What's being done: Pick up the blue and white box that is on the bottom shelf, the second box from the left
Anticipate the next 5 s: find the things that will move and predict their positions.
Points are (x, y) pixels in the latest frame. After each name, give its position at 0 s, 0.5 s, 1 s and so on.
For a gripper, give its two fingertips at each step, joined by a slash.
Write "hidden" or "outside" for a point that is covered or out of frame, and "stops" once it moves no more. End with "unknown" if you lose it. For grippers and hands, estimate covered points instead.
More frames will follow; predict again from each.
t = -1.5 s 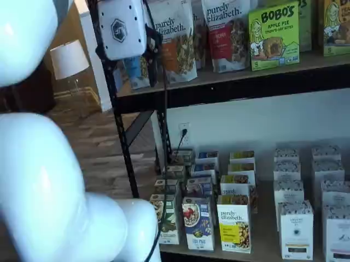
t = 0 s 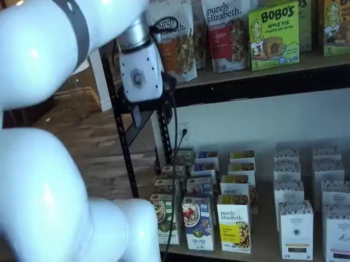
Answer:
gripper: (140, 123)/(168, 119) (144, 139)/(171, 137) (149, 153)/(175, 152) (155, 165)/(179, 164) (159, 175)/(183, 175) (163, 183)/(186, 183) (166, 190)/(188, 190) (169, 195)/(190, 195) (173, 194)/(194, 194) (178, 198)/(198, 198) (181, 202)/(201, 202)

